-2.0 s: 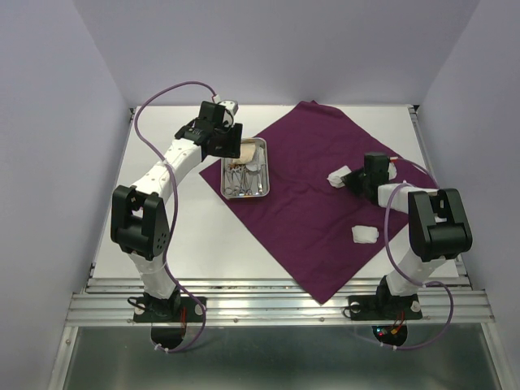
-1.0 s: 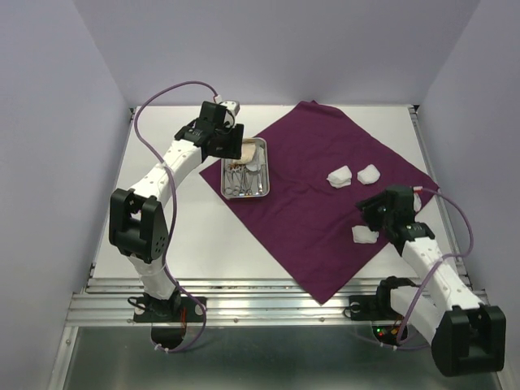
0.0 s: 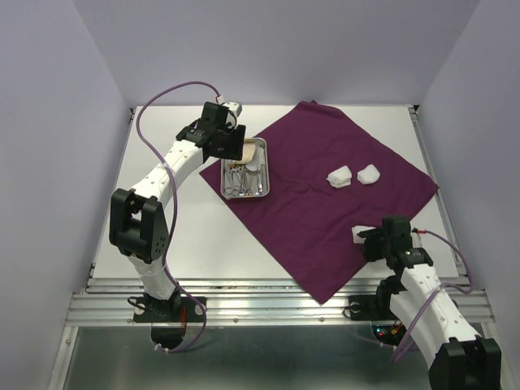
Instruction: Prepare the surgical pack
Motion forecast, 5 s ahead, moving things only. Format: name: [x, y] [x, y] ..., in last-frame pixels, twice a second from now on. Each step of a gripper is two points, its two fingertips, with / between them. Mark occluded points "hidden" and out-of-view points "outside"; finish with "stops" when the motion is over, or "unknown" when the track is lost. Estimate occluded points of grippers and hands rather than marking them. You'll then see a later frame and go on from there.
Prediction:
white gauze pad: [365, 234] [365, 234] [365, 231] [366, 230] [370, 217] [367, 197] [368, 168] [372, 169] [371, 171] stops
right gripper: [357, 235]/[366, 258] [359, 233]/[366, 256] [361, 233]/[366, 248] [363, 233]/[366, 238] [369, 218]/[370, 222] [365, 200]/[366, 203] [365, 170]/[368, 173] [371, 171]/[373, 175] [371, 175]/[374, 180] [369, 177]/[375, 184] [366, 172]/[380, 193]

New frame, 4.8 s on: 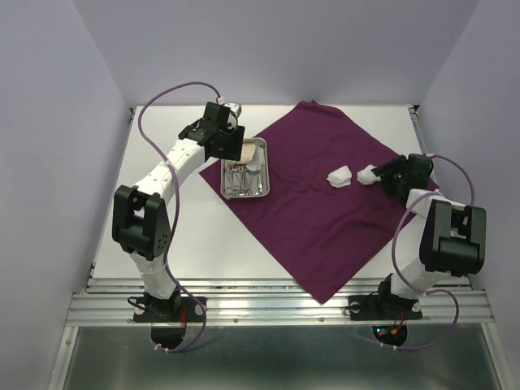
white gauze stack: [340, 176] [340, 176] [340, 176] [339, 175] [340, 174] [323, 161] [279, 157] [267, 157] [258, 158] [258, 161] [258, 163]
left gripper: [240, 159]/[237, 160] [238, 155]/[235, 156] [237, 153]/[233, 154] [236, 153]/[233, 154] [243, 154]/[230, 154] [259, 150]/[243, 154] [262, 161]/[245, 163] [262, 160]/[245, 163] stops
right gripper: [370, 171]/[382, 189] [360, 173]/[377, 197] [340, 173]/[356, 196] [336, 171]/[346, 189] [340, 175]/[344, 180] [324, 162]/[327, 166] [280, 156]/[284, 158] [270, 156]/[273, 158] [261, 155]/[263, 158] [260, 158]/[263, 161] [260, 160]/[262, 163]

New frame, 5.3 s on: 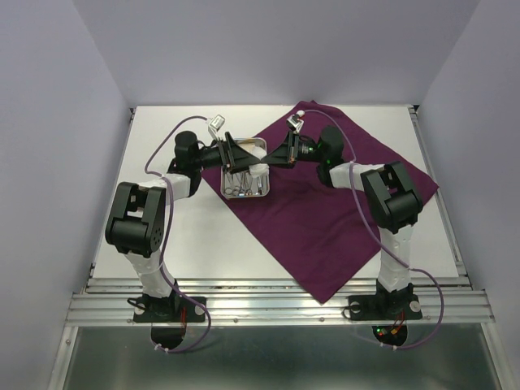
white gauze stack: [258, 163] [256, 162] [252, 163] [254, 170] [256, 172] [258, 175] [257, 179] stops
left gripper: [261, 161]/[249, 166] [257, 162]/[255, 165] [251, 163]/[249, 165] [255, 169]/[252, 171] [258, 171]/[255, 173] [260, 174]/[258, 176] [262, 177]/[253, 183] [264, 172]/[246, 182] [260, 164]/[243, 172] [259, 155]/[242, 162] [259, 153]/[242, 158]
right gripper: [260, 160]/[262, 163] [260, 160]/[262, 163] [267, 154]/[273, 164] [295, 143]/[315, 154] [306, 154]/[327, 162] [313, 155]/[334, 163] [328, 157]/[348, 167] [350, 160]/[369, 173] [365, 167]/[383, 185] [366, 172]/[380, 188] [366, 172]/[373, 184]

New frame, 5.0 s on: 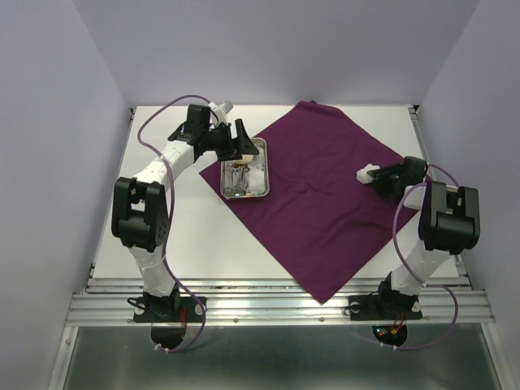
white gauze pad: [368, 175] [365, 175] [351, 166] [309, 151] [291, 152] [285, 151] [283, 153] [283, 155] [282, 156] [270, 163] [249, 172]
white gauze pad: [369, 173] [366, 172] [352, 164] [310, 148] [292, 150] [286, 149] [284, 151] [284, 152] [283, 154] [271, 161] [250, 171]
left gripper: [259, 153]/[242, 158] [259, 150]/[240, 155] [263, 148]/[245, 152] [274, 150]/[255, 153] [283, 152]/[267, 153] [286, 155]/[275, 155] [286, 153]/[279, 154] [284, 153]/[282, 155] [283, 154]/[280, 156] [271, 161]/[268, 163] [249, 170]/[246, 172]
right gripper: [366, 172]/[373, 184] [364, 175]/[368, 180] [350, 166]/[353, 170] [310, 150]/[312, 153] [293, 152]/[295, 154] [288, 151]/[290, 153] [284, 153]/[287, 155] [284, 154]/[287, 156] [284, 154]/[288, 159] [285, 153]/[296, 165] [291, 153]/[304, 164]

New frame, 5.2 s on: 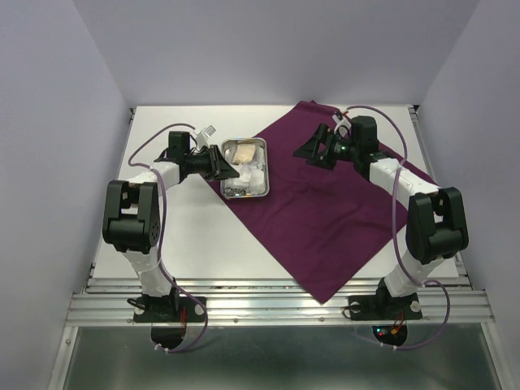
metal instrument tray: [245, 168] [245, 168] [245, 168] [245, 168] [245, 168] [245, 168] [245, 168] [245, 168] [247, 168] [258, 167] [268, 165]
white gauze stack: [255, 181] [255, 181] [255, 181] [255, 181] [255, 181] [255, 181] [255, 181] [255, 181] [257, 181] [267, 180] [277, 179]
white gauze pad: [240, 176] [240, 178] [239, 180] [238, 181] [236, 182] [234, 183] [234, 182] [234, 182] [236, 182] [247, 180] [257, 179]
white gauze pad: [241, 175] [241, 176] [240, 178] [238, 180] [236, 180] [234, 181] [234, 181] [234, 181] [236, 181] [247, 180] [257, 178]
left gripper: [240, 174]/[237, 176] [240, 175]/[238, 177] [242, 175]/[233, 180] [243, 174]/[231, 180] [241, 172]/[233, 176] [238, 171]/[235, 173] [235, 161]/[232, 163] [228, 149]/[225, 150] [214, 143]/[211, 145] stops
right gripper: [293, 154]/[307, 163] [293, 155]/[307, 164] [294, 155]/[308, 165] [294, 155]/[308, 165] [294, 155]/[308, 165] [294, 155]/[308, 165] [294, 154]/[307, 161] [287, 155]/[299, 159] [262, 166]/[273, 166] [275, 165]/[282, 165] [288, 164]/[291, 164]

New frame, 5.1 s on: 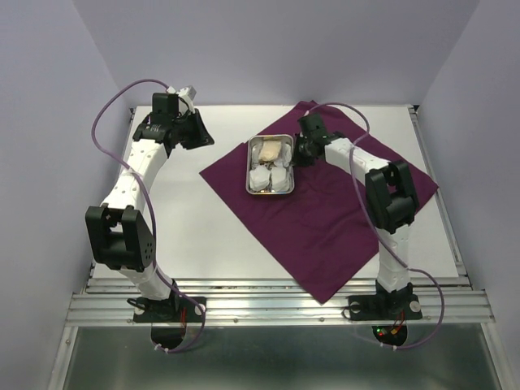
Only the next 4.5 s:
purple cloth: [318, 193] [319, 194] [319, 194] [319, 195] [320, 195] [321, 195] [325, 196] [327, 196] [321, 195] [307, 194]
metal instrument tray: [271, 165] [293, 170] [303, 174] [294, 178] [286, 179] [284, 178] [284, 178] [284, 177] [278, 178] [263, 179]
white gauze stack: [279, 179] [302, 184] [313, 189] [304, 193] [296, 194] [293, 193] [292, 193] [292, 193] [286, 193] [273, 193]
white gauze pad: [259, 179] [282, 184] [292, 189] [284, 194] [275, 194] [273, 193] [272, 192] [272, 192] [266, 193] [252, 193]
white gauze pad: [259, 178] [282, 183] [292, 189] [284, 192] [275, 193] [273, 191] [272, 191] [272, 190] [266, 191] [252, 192]
left gripper: [214, 142]/[211, 145] [223, 158]/[218, 160] [223, 170]/[209, 174] [218, 177]/[197, 184] [212, 178]/[199, 182] [219, 173]/[214, 175] [244, 164]/[240, 167] [258, 156]/[255, 158] [237, 150]/[234, 152] [215, 148]/[212, 150]
right gripper: [290, 163]/[293, 164] [313, 169]/[317, 170] [323, 173]/[327, 174] [313, 176]/[317, 177] [305, 177]/[309, 178] [303, 177]/[307, 178] [303, 177]/[307, 178] [303, 177]/[307, 178] [297, 178]/[301, 178] [283, 178]/[287, 179]

